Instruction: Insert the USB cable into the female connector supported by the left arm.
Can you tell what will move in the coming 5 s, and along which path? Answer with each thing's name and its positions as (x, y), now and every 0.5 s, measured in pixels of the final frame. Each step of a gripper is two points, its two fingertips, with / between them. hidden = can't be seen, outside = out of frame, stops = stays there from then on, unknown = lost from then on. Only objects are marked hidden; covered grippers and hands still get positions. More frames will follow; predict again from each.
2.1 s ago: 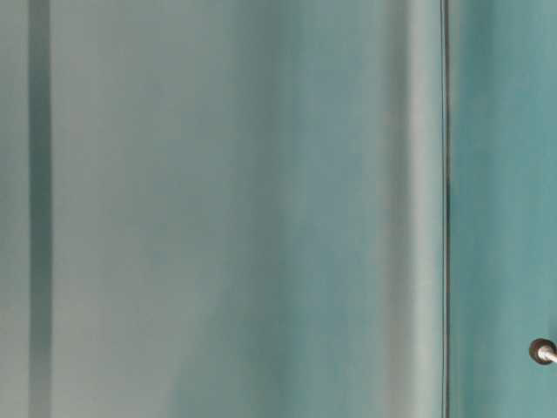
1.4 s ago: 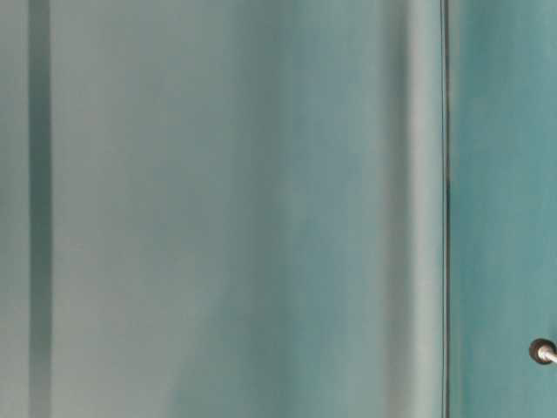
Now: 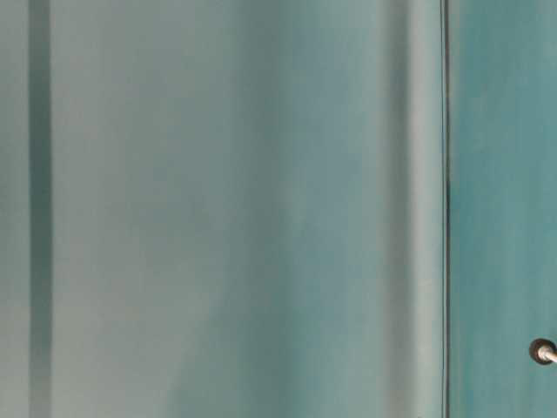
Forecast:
black USB cable: hidden hidden hidden hidden hidden hidden (554, 6) (541, 35) (544, 116) (550, 191) hidden
left gripper: outside outside outside outside outside outside outside (541, 68)/(537, 80) (550, 132)/(547, 141) (555, 217)/(553, 224) outside

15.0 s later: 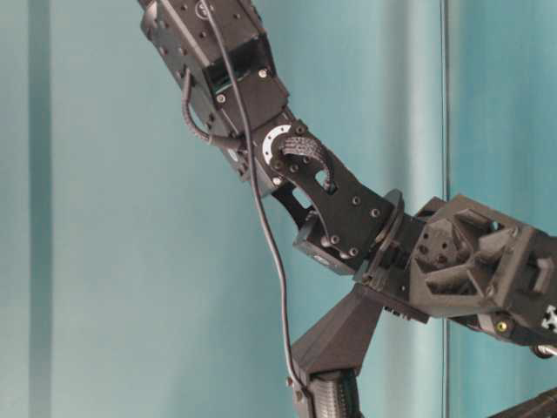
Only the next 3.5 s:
metal connector with round black end: (543, 347) (543, 341) (543, 323) (542, 306) (542, 299) stops
left gripper: outside outside outside outside outside (461, 139)/(427, 149) (415, 69)/(391, 89) (398, 29)/(378, 57)

